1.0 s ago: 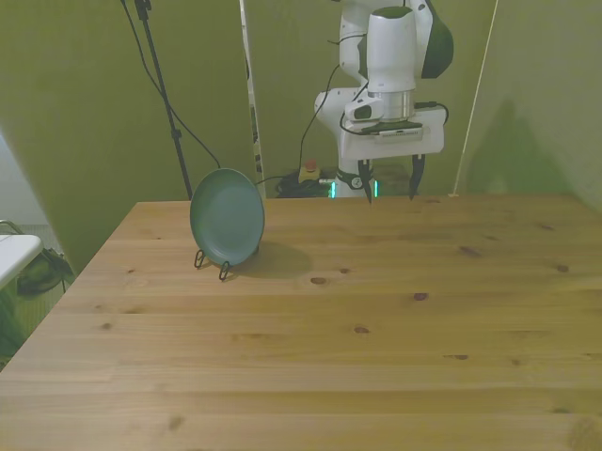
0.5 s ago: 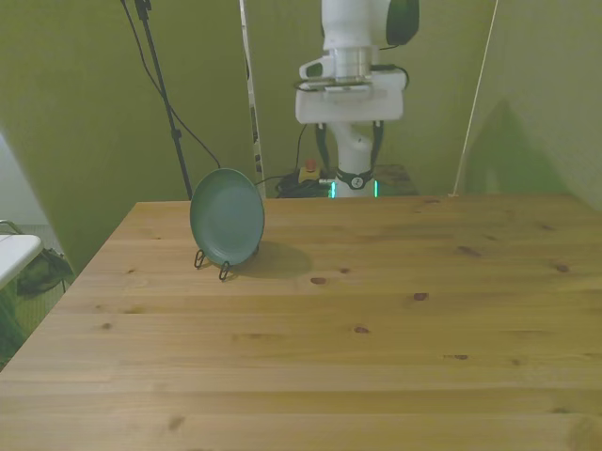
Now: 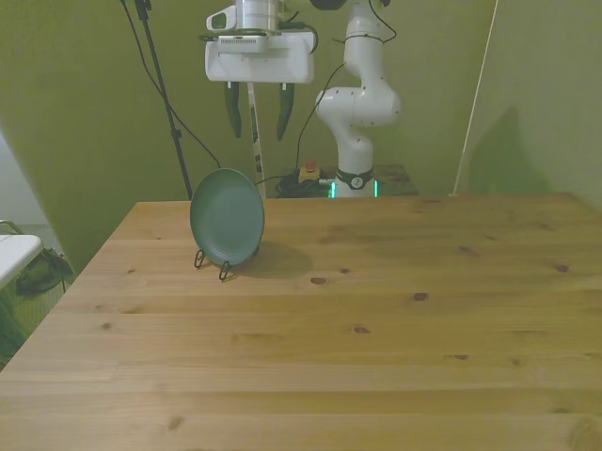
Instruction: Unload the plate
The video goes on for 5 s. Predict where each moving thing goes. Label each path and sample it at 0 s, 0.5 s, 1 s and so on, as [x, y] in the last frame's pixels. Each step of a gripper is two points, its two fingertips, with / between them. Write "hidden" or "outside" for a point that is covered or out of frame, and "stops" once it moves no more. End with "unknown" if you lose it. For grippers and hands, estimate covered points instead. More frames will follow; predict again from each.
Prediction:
gripper: [240, 133]/[278, 136] [215, 136]/[255, 128] [172, 149]/[215, 140] [205, 185]/[243, 167] [214, 184]/[250, 164] [225, 180]/[261, 160] [224, 185]/[258, 164] [228, 192]/[260, 169] [238, 186]/[261, 169] [244, 183]/[255, 175] [247, 178]/[248, 178]

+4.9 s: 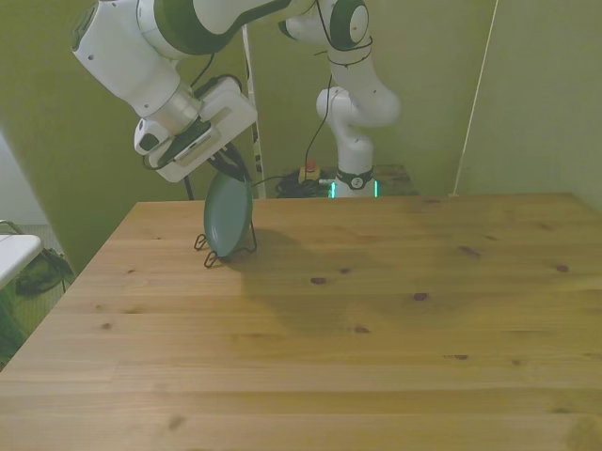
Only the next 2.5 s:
green plate: [229, 211] [209, 196] [202, 225] [195, 320] [174, 346] [171, 339]
gripper: [248, 179]/[248, 178] [240, 161]/[240, 161] [232, 178]/[232, 178] [252, 335]/[252, 335] [208, 360]/[208, 360] [202, 351]/[202, 351]

